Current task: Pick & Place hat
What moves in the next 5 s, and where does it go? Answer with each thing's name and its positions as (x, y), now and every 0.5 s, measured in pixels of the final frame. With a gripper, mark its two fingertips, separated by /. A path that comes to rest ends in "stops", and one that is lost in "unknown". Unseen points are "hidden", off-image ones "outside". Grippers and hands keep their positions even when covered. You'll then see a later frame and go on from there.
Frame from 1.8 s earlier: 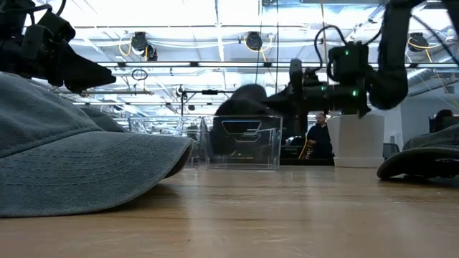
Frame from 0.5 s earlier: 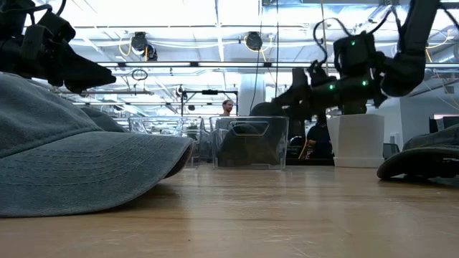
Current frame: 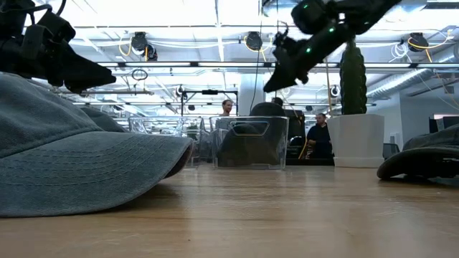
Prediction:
black baseball cap: (251, 136) (248, 143) (248, 143) (248, 143) (247, 143) (246, 134) (240, 102) (232, 60) (224, 17) (208, 29) (197, 27)
robot's left gripper: (117, 80)/(112, 73) (117, 80)/(112, 74) (117, 80)/(112, 74) (117, 80)/(112, 73) (117, 80)/(112, 73) (117, 80)/(112, 74) (117, 80)/(112, 74) (117, 80)/(112, 74) (119, 45)/(114, 32) (122, 47)/(120, 30) (151, 36)/(150, 13)
robot's right gripper: (266, 94)/(267, 94) (266, 132)/(266, 132) (254, 100)/(255, 101) (270, 105)/(279, 110) (264, 116)/(272, 126) (258, 113)/(258, 113) (258, 63)/(258, 63) (273, 15)/(273, 15) (259, 12)/(259, 12) (240, 20)/(240, 20) (228, 14)/(228, 14)

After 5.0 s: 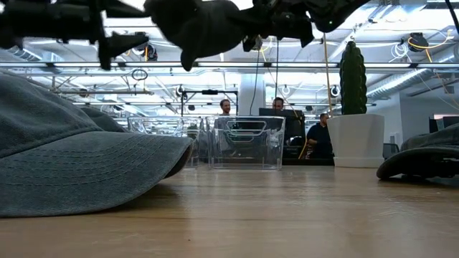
black baseball cap: (197, 27) (199, 12) (197, 7) (188, 17) (162, 37) (138, 75) (158, 102) (170, 119) (171, 124) (169, 128) (168, 130)
robot's left gripper: (151, 36)/(150, 13) outside outside outside outside (154, 52)/(155, 52) (172, 74)/(173, 74) (186, 87)/(187, 86) (186, 103)/(186, 102) (183, 96)/(183, 96) (183, 101)/(183, 101)
robot's right gripper: (228, 14)/(228, 14) outside outside outside (229, 63)/(231, 65) (229, 68)/(231, 69) (235, 61)/(236, 63) (236, 63)/(238, 65) (238, 65)/(239, 66) (240, 68)/(242, 70) (240, 68)/(241, 70)

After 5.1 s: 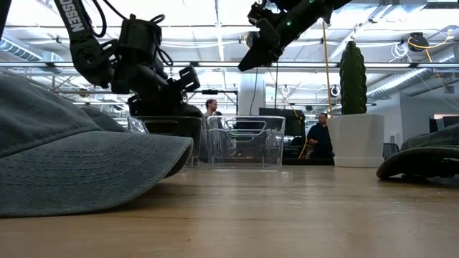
robot's left gripper: (182, 103)/(183, 103) (192, 108)/(192, 108) (191, 113)/(194, 110) (190, 93)/(205, 79) (184, 107)/(202, 92) (199, 106)/(214, 87) (197, 111)/(212, 95) (181, 108)/(197, 89) (162, 106)/(180, 86) (136, 83)/(154, 70) (122, 102)/(143, 96)

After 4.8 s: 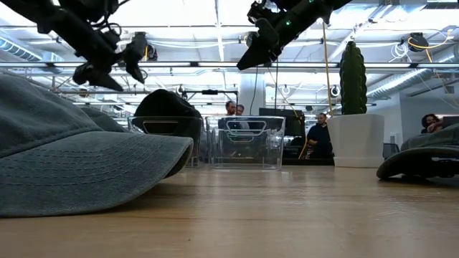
black baseball cap: (167, 127) (171, 129) (174, 130) (175, 130) (176, 130) (180, 131) (189, 133) (197, 134) (185, 127) (185, 137) (188, 142)
clear plastic bin: (246, 143) (247, 143) (248, 143) (251, 143) (253, 143) (258, 143) (267, 143) (275, 143) stops
clear plastic bin: (165, 142) (168, 142) (171, 142) (173, 142) (175, 142) (179, 142) (186, 142) (194, 141) (183, 131) (180, 137) (181, 141)
gray denim baseball cap: (61, 145) (61, 145) (61, 145) (61, 145) (61, 145) (60, 146) (57, 146) (55, 146) (52, 147) stops
blue-gray baseball cap: (100, 141) (100, 141) (100, 141) (100, 141) (100, 141) (103, 141) (108, 142) stops
robot's left gripper: (126, 90)/(146, 82) (140, 105)/(157, 99) (168, 111)/(169, 111) (172, 108)/(172, 107) (159, 99)/(159, 99) (152, 127)/(152, 127) (167, 114)/(167, 114) (176, 128)/(176, 128) (171, 148)/(171, 147) (168, 143)/(168, 143) (159, 113)/(159, 113)

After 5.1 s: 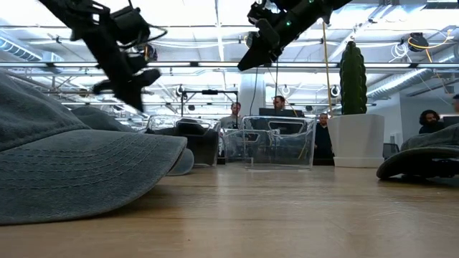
black baseball cap: (188, 142) (189, 142) (193, 142) (196, 143) (196, 143) (196, 144) (199, 145) stops
clear plastic bin: (181, 141) (182, 141) (186, 142) (188, 142) (188, 142) (189, 142) stops
robot's left gripper: (144, 112)/(144, 112) (137, 132)/(137, 132) (160, 130)/(160, 130) (171, 93)/(171, 93) (187, 112)/(187, 112) (187, 140)/(187, 140) (188, 125)/(188, 125) (189, 46)/(189, 46) (154, 12)/(154, 12) (156, 10)/(154, 4) (161, 26)/(156, 10)
robot's right gripper: (239, 67)/(241, 69) (239, 67)/(241, 68) (239, 67)/(241, 69) (241, 69)/(242, 70) (243, 71)/(244, 73) (243, 72)/(244, 73) (243, 71)/(244, 73) (265, 45)/(266, 48) outside outside (426, 105)/(454, 125)

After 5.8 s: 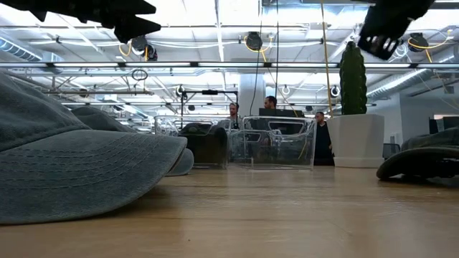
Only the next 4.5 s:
dark olive baseball cap: (439, 154) (439, 154) (430, 158) (395, 164) (364, 163) (355, 163) (336, 163) (325, 163) (306, 163) (265, 162)
robot's right gripper: (366, 33)/(366, 33) outside outside (368, 154)/(368, 154) (409, 130)/(410, 131) (404, 152)/(433, 181) (372, 145)/(388, 173) (377, 157)/(394, 182) (346, 148)/(358, 171) (326, 122)/(335, 152)

